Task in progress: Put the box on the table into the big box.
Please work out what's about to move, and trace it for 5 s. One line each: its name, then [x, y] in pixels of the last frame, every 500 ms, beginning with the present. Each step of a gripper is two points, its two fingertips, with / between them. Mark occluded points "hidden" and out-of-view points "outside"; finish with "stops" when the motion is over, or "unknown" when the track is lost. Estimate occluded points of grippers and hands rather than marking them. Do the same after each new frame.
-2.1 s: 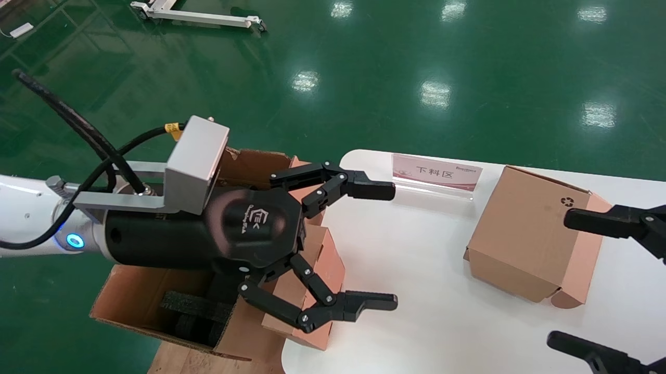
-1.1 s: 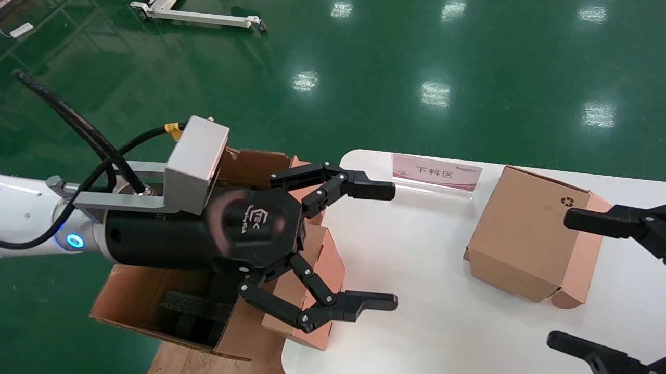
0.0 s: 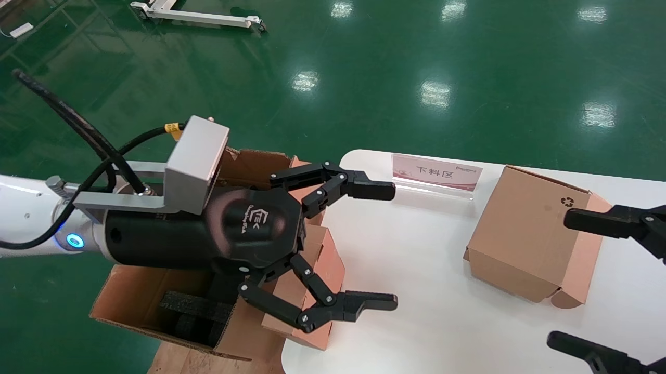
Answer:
robot's left gripper: [384, 302]/[386, 206] [379, 274]/[374, 198] [342, 216]/[323, 182] [324, 193]/[301, 169] [328, 218]/[306, 188] [310, 246]/[288, 212] [298, 278]/[272, 245] [293, 299]/[260, 267] [308, 299]/[272, 269] [319, 302]/[281, 273] [319, 307]/[281, 277]

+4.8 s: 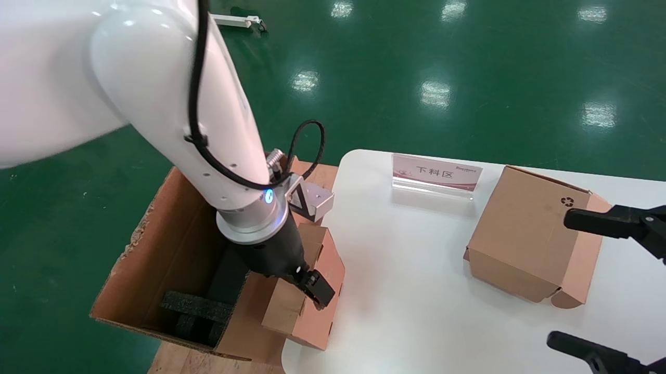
small narrow cardboard box: [305, 287] [305, 287] [305, 287] [303, 284] [302, 282] [303, 273] [307, 216] [286, 114] [264, 12] [191, 83] [167, 123]
robot's left gripper: [319, 306]/[281, 276] [319, 307]/[281, 277] [320, 307]/[282, 278] [316, 306]/[285, 281] [310, 301]/[293, 288] [308, 290]/[299, 283] [320, 219]/[312, 215] [304, 102]/[295, 100] [255, 12]/[246, 11] [193, 85]/[185, 82] [139, 115]/[130, 111]
robot's right gripper: [634, 361]/[640, 241] [634, 361]/[640, 241] [634, 361]/[640, 241] [634, 361]/[640, 241] [634, 360]/[640, 241] [627, 352]/[634, 244] [610, 323]/[616, 258] [603, 295]/[604, 278] [603, 289]/[603, 284] [603, 290]/[603, 283] [604, 306]/[608, 270]

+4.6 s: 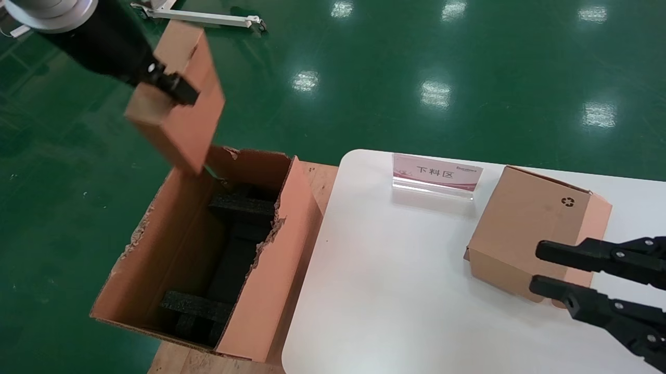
small narrow cardboard box: [177, 98] [165, 130] [153, 161] [140, 193] [156, 200] [167, 205] [166, 206] [167, 212] [169, 221] [171, 231] [172, 235]
robot's left gripper: [178, 97]/[170, 94] [136, 120]/[127, 116] [139, 159]/[131, 156] [145, 184]/[137, 181] [161, 194]/[154, 191] [166, 204]/[160, 201] [166, 206]/[161, 204] [165, 213]/[159, 211] [161, 221]/[155, 219] [165, 231]/[159, 229] [167, 237]/[162, 235]
robot's right gripper: [603, 292]/[604, 281] [605, 310]/[610, 267] [619, 340]/[626, 249] [633, 359]/[639, 241] stops

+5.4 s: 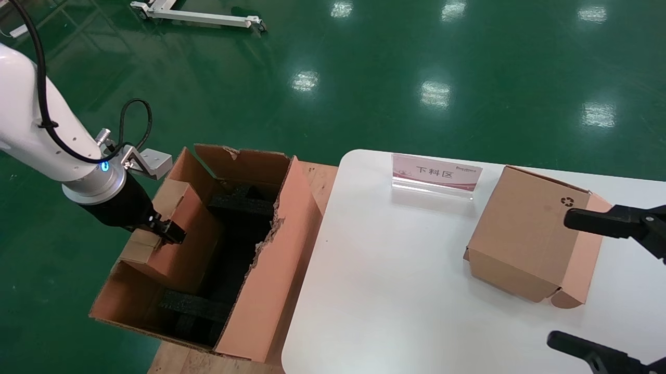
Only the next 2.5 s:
small narrow cardboard box: [173, 238] [193, 255] [207, 267] stops
robot's left gripper: [168, 239]/[162, 237] [172, 241]/[157, 235] [181, 227]/[154, 218] [203, 159]/[166, 155] [222, 101]/[188, 103] [230, 101]/[197, 102]

